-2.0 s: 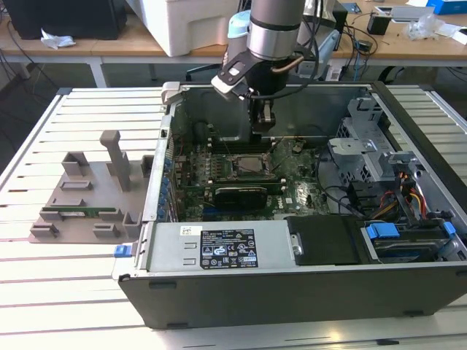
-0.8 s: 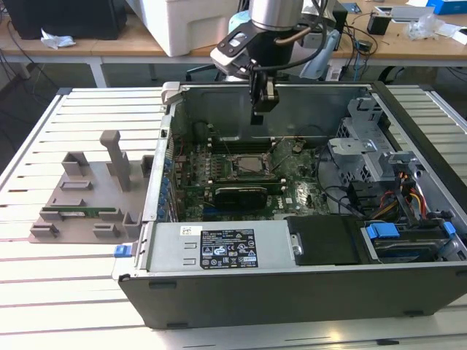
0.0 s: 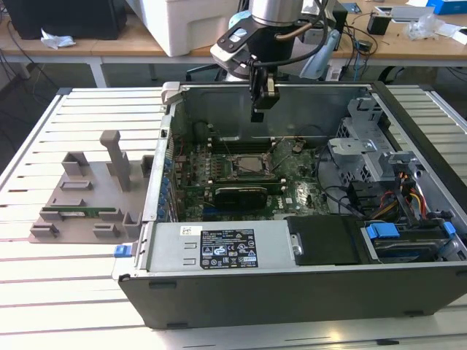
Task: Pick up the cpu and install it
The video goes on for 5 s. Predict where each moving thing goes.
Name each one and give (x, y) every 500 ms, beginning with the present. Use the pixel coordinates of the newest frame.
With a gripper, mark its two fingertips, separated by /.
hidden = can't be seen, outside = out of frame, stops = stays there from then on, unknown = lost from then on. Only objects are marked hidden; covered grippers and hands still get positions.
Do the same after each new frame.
gripper: (256, 121)/(256, 121) (256, 121)/(256, 121) (267, 121)/(267, 121) (275, 121)/(275, 121) (286, 121)/(286, 121) (291, 122)/(291, 122) (295, 127)/(295, 127) (297, 142)/(297, 142) (291, 147)/(291, 147) (288, 147)/(288, 147) (285, 147)/(285, 147)

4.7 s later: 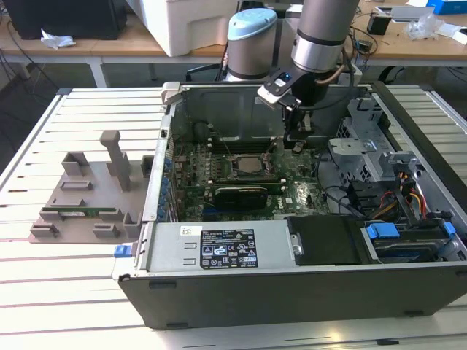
metal CPU socket retention bracket: (273, 154) (271, 154) (269, 154) (267, 154) (266, 154) (264, 155) (263, 155) (263, 155) (262, 155) stops
gripper: (287, 147)/(287, 147) (283, 147)/(283, 147) (280, 148)/(280, 147) (277, 148)/(276, 148) (274, 148)/(274, 148) (271, 148)/(271, 148) (268, 148)/(268, 148) (266, 150)/(266, 150) (266, 152)/(266, 152) (265, 154)/(265, 154) (263, 158)/(263, 158)

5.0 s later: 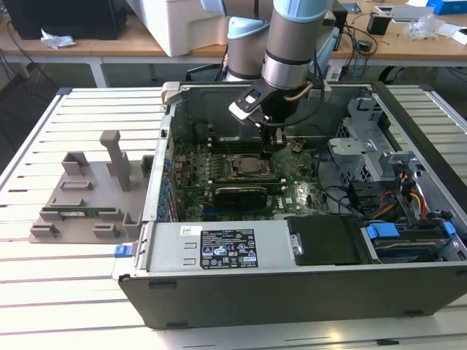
metal CPU socket retention bracket: (259, 157) (254, 161) (251, 164) stops
gripper: (263, 158)/(263, 158) (250, 161)/(250, 161) (243, 163)/(243, 162) (239, 163)/(239, 163) (240, 164)/(240, 163) (246, 163)/(245, 163) (250, 159)/(250, 159) (251, 153)/(251, 152) (251, 147)/(251, 147) stops

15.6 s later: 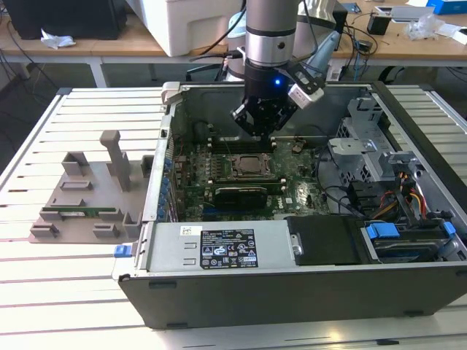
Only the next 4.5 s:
gripper: (261, 149)/(261, 149) (261, 147)/(260, 147) (260, 147)/(260, 147) (260, 148)/(260, 148) (260, 148)/(260, 148) (261, 144)/(260, 144) (261, 140)/(261, 141) (261, 138)/(261, 138) (262, 134)/(262, 134) (258, 134)/(258, 134)

